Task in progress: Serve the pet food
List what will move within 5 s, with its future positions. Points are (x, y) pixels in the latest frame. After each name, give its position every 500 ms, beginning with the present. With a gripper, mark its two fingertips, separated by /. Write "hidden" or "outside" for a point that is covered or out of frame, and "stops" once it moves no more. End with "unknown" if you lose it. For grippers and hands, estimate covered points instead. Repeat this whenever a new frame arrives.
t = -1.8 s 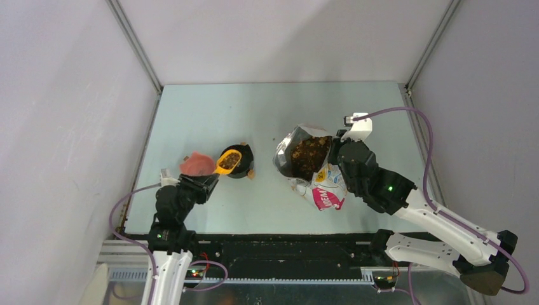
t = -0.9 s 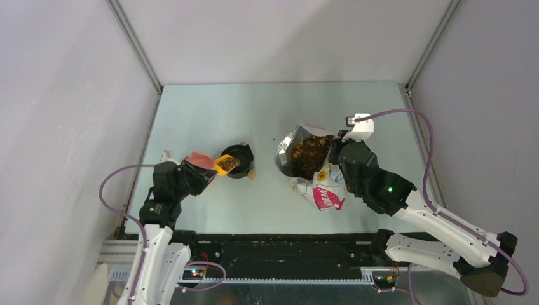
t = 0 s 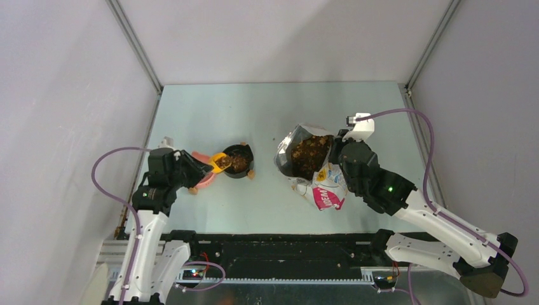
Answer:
yellow plastic scoop: (218, 164) (217, 166) (221, 159) (220, 159) (218, 159) (220, 157) (225, 152) (230, 147) (249, 147) (282, 152) (286, 154)
robot's left gripper: (208, 171)/(211, 167) (210, 171)/(213, 168) (213, 163)/(217, 160) (210, 162)/(214, 160) (205, 165)/(209, 162) (212, 157)/(216, 155) (208, 157)/(213, 155) (211, 158)/(216, 156) (235, 147)/(238, 146) (261, 158)/(264, 157) (271, 153)/(275, 152)

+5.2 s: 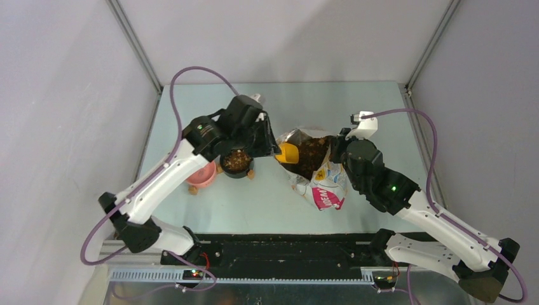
yellow plastic scoop: (286, 153) (292, 158) (299, 158) (304, 159) (301, 157) (296, 153) (296, 148) (292, 149) (296, 144) (301, 145) (305, 146)
robot's left gripper: (274, 152)/(279, 151) (291, 155)/(296, 155) (295, 160)/(299, 159) (296, 161)/(300, 160) (286, 163)/(289, 162) (272, 158)/(275, 156) (272, 158)/(274, 157) (272, 156)/(274, 154) (274, 155)/(275, 153) (278, 155)/(278, 152) (282, 155)/(281, 153)

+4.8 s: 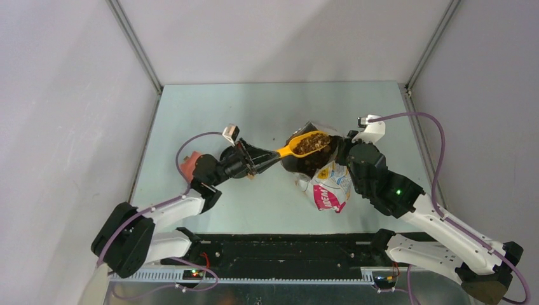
yellow plastic scoop: (304, 146) (307, 146) (298, 147) (274, 142) (249, 141) (232, 150) (224, 162) (219, 166) stops
robot's left gripper: (280, 155)/(279, 153) (280, 155)/(279, 153) (271, 158)/(271, 157) (253, 158)/(252, 157) (231, 157)/(231, 155) (219, 168)/(220, 165) (212, 176)/(213, 173) (210, 176)/(213, 172) (211, 173)/(214, 170) (214, 171)/(217, 168) (208, 168)/(211, 165)

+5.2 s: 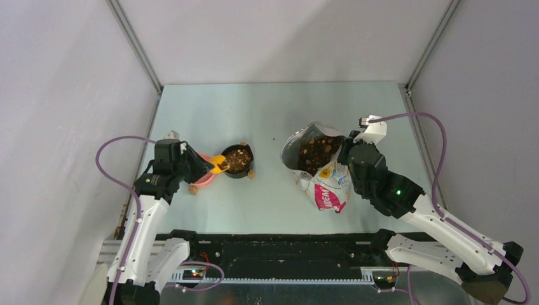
yellow plastic scoop: (216, 165) (219, 160) (218, 160) (225, 159) (233, 147) (252, 129) (285, 145) (293, 153) (295, 155) (299, 156) (304, 156)
robot's left gripper: (209, 169)/(212, 166) (212, 165)/(216, 162) (210, 165)/(214, 162) (217, 162)/(221, 160) (222, 154)/(226, 152) (234, 143)/(237, 142) (265, 150)/(268, 148) (278, 153)/(282, 153) (286, 151)/(292, 150) (298, 152)/(303, 152) (302, 158)/(307, 158)

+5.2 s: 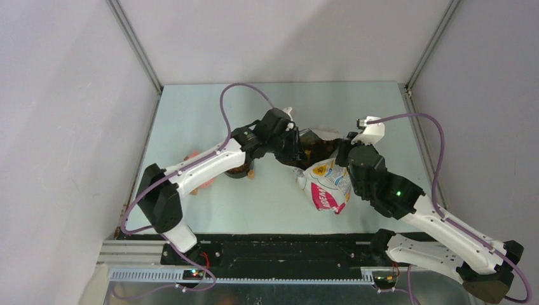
yellow plastic scoop: (306, 156) (314, 156) (315, 154) (303, 154) (300, 147) (305, 146) (309, 144) (310, 141) (296, 134) (258, 126) (233, 127)
robot's left gripper: (302, 159)/(307, 159) (307, 159)/(311, 158) (300, 158)/(304, 158) (284, 159)/(287, 158) (279, 155)/(281, 154) (282, 155)/(284, 153) (287, 153)/(287, 151) (289, 151)/(288, 149) (275, 148)/(274, 146) (234, 142)/(233, 141) (217, 151)/(215, 149)

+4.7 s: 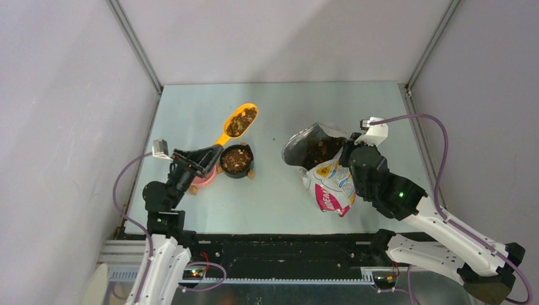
yellow plastic scoop: (238, 124) (228, 129) (206, 126) (191, 139) (181, 154) (184, 165) (187, 174) (187, 176) (186, 175) (185, 173) (183, 169)
robot's left gripper: (221, 146)/(220, 144) (214, 152)/(213, 150) (197, 151)/(196, 150) (187, 161)/(186, 158) (178, 174)/(178, 170) (183, 181)/(183, 177) (184, 186)/(184, 182) (180, 183)/(182, 178) (180, 182)/(182, 177) (185, 179)/(187, 175) (175, 171)/(179, 167)

